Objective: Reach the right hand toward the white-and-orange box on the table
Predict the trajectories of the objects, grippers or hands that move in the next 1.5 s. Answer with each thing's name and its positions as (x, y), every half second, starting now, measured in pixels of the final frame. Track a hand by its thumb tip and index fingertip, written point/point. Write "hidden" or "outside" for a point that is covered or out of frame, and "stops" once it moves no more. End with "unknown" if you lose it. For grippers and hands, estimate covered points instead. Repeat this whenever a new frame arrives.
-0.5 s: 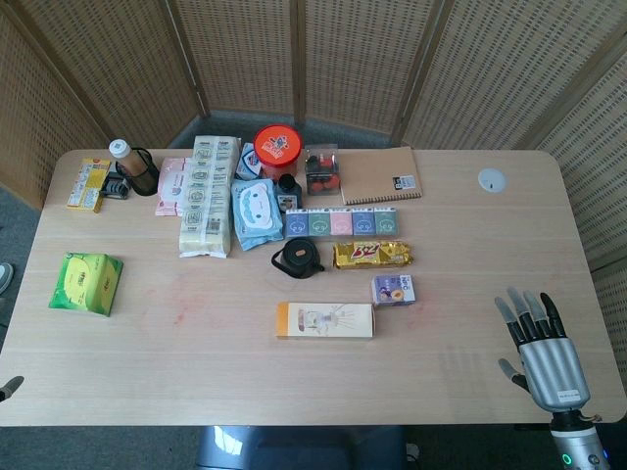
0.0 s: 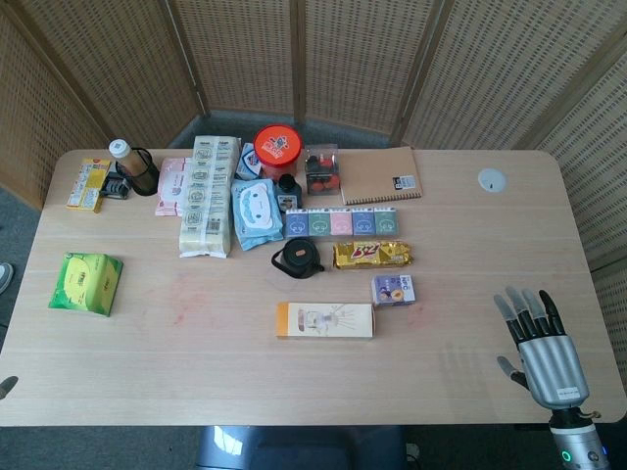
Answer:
right robot hand: (499, 357)/(495, 296) (480, 322)/(467, 278) (405, 343)/(372, 308) (366, 351)/(328, 329)

